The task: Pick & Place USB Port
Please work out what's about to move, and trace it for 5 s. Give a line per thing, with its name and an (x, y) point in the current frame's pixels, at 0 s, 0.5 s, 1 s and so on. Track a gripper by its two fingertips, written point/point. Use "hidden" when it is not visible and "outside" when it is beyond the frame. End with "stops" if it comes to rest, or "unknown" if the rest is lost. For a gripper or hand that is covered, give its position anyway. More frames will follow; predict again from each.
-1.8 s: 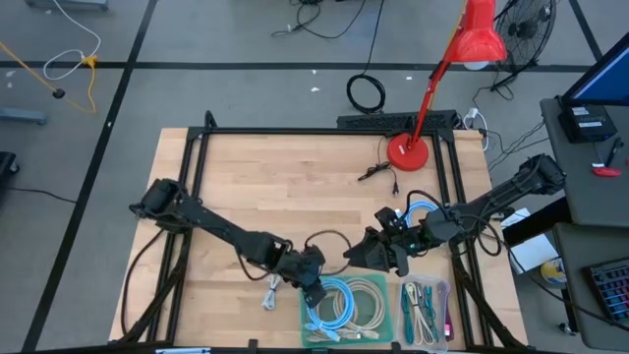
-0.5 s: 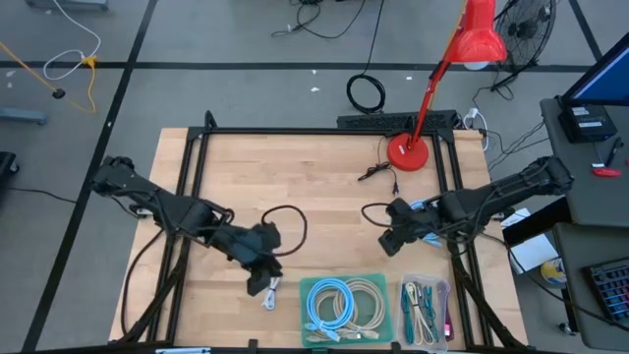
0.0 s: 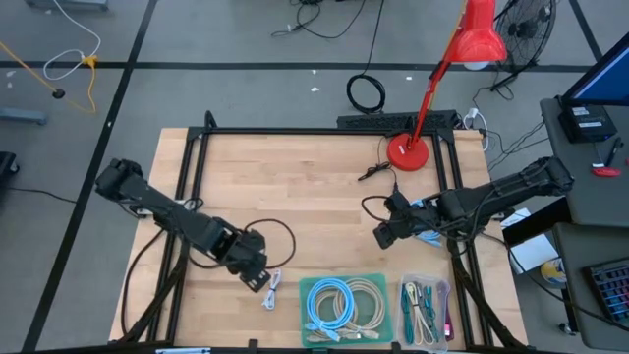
white USB cable bundle: (272, 290) hidden (272, 290) (270, 286) (270, 271) (286, 250) (299, 237) (310, 232) (320, 243) (367, 276) (400, 303)
robot's left gripper: (249, 269)/(254, 274) (261, 284)/(266, 289) (272, 287)/(276, 292) (264, 273)/(268, 278) (268, 276)/(268, 277) (285, 248)/(285, 249) (308, 230)/(309, 231) (314, 230)/(314, 230) (310, 239)/(310, 243) (290, 247)/(290, 253) (289, 245)/(290, 250)
robot's right gripper: (375, 233)/(384, 227) (371, 228)/(381, 223) (368, 227)/(378, 222) (368, 227)/(377, 222) (363, 226)/(373, 221) (346, 223)/(352, 219) (329, 215)/(326, 211) (315, 224)/(313, 221) (318, 229)/(318, 229) (377, 267)/(377, 267) (399, 287)/(399, 287)

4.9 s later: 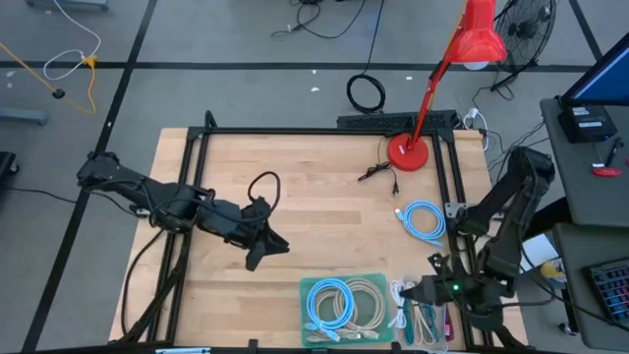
white USB cable bundle: (398, 304) (405, 301) (411, 302) (412, 309) (414, 313) stops
robot's left gripper: (290, 244)/(290, 249) (289, 246)/(290, 251) (288, 248)/(289, 252) (288, 247)/(289, 252) (288, 247)/(289, 252) (291, 249)/(292, 254) (303, 271)/(304, 277) (287, 270)/(288, 276) (311, 275)/(312, 282) stops
robot's right gripper: (400, 293)/(400, 293) (399, 284)/(399, 284) (415, 296)/(416, 296) (416, 307)/(416, 307) (410, 309)/(418, 307) (380, 285)/(386, 283) (359, 242)/(363, 239) (356, 233)/(361, 230) (360, 244)/(365, 239) (364, 248)/(368, 242) (365, 249)/(369, 242)

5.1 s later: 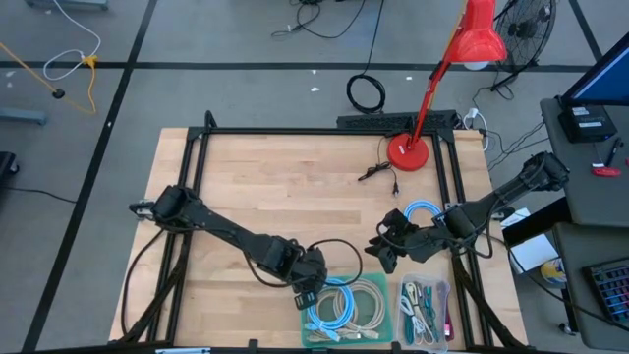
green tray of coiled cables: (346, 310) (346, 310) (346, 310) (339, 309) (324, 307) (312, 307) (302, 306) stops
robot's left gripper: (307, 275)/(309, 282) (302, 276)/(304, 282) (303, 279)/(306, 284) (297, 282)/(297, 283) (279, 281)/(279, 281) (268, 281)/(268, 281) (259, 278)/(259, 278) (257, 275)/(258, 278) (260, 268)/(261, 274) (292, 258)/(295, 263) (298, 266)/(300, 271)
robot's right gripper: (365, 249)/(369, 242) (365, 249)/(369, 242) (364, 249)/(369, 242) (364, 249)/(369, 243) (365, 249)/(369, 243) (365, 249)/(369, 243) (365, 249)/(369, 243) (364, 249)/(369, 243) (364, 246)/(368, 240) (403, 268)/(409, 262) (426, 299)/(426, 299)

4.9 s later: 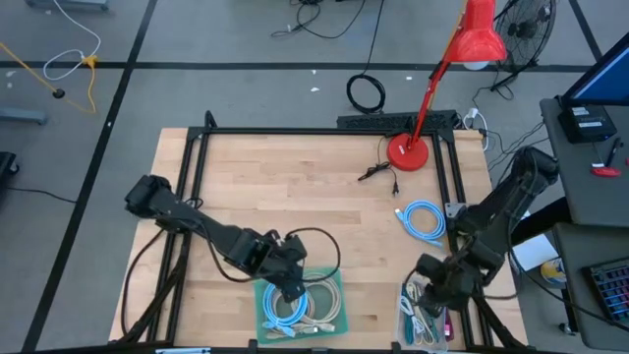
white USB cable bundle: (414, 315) (413, 315) (402, 313) (385, 312) (376, 315) (370, 317) (375, 308) stops
clear tray of small cables: (423, 313) (422, 313) (411, 310) (393, 310) (384, 314) (378, 317) (386, 309) stops
robot's left gripper: (297, 263)/(300, 269) (306, 277)/(308, 283) (307, 280)/(310, 285) (307, 279)/(310, 285) (308, 278)/(310, 283) (308, 275)/(311, 280) (309, 272)/(312, 277) stops
robot's right gripper: (428, 300)/(429, 298) (409, 301)/(409, 301) (389, 300)/(389, 300) (369, 292)/(369, 292) (362, 305)/(362, 305) (375, 294)/(375, 294) (378, 292)/(378, 292) (395, 273)/(395, 273) (406, 277)/(410, 269) (410, 274)/(414, 265) (404, 276)/(404, 275)

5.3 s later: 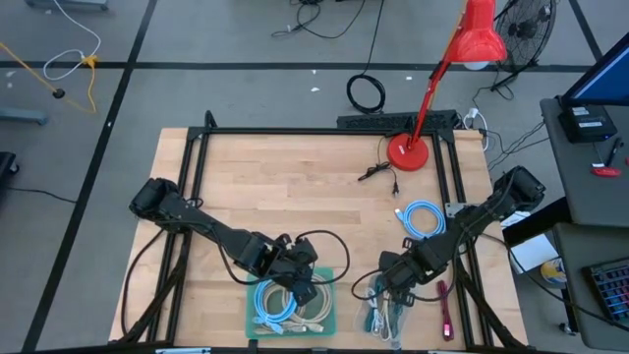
white USB cable bundle: (375, 311) (378, 312) (380, 313) (377, 313) (366, 310) (360, 309) (355, 310) stops
clear tray of small cables: (384, 311) (387, 310) (389, 310) (387, 309) (376, 307) (370, 305) (365, 306) stops
robot's left gripper: (310, 268)/(313, 273) (311, 269)/(314, 274) (311, 278)/(314, 283) (315, 280)/(318, 285) (331, 272)/(333, 277) (323, 254)/(326, 259) (313, 249)/(316, 254) (313, 248)/(316, 253) (313, 248)/(316, 253) (312, 243)/(313, 243) (311, 258)/(311, 258)
robot's right gripper: (402, 277)/(402, 276) (396, 272)/(396, 272) (394, 273)/(394, 273) (391, 274)/(391, 274) (381, 272)/(381, 272) (375, 271)/(375, 271) (368, 272)/(368, 272) (366, 272)/(366, 272) (366, 276)/(366, 272) (369, 275)/(369, 267) (376, 258)/(377, 254)

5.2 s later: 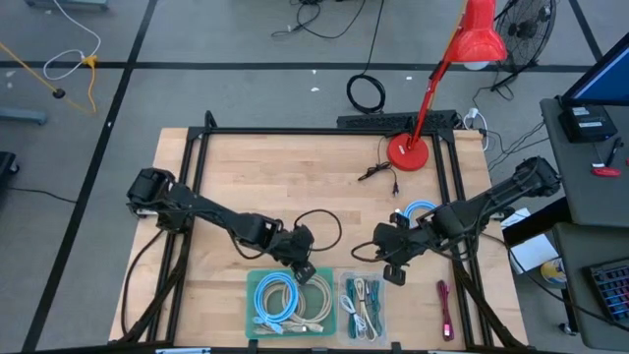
robot's left gripper: (309, 263)/(309, 263) (309, 269)/(309, 269) (309, 270)/(309, 270) (310, 272)/(310, 272) (312, 266)/(312, 266) (268, 266)/(268, 266) (246, 313)/(246, 313) (248, 319)/(248, 319) (252, 317)/(252, 317) (247, 294)/(247, 294) (267, 262)/(267, 262)

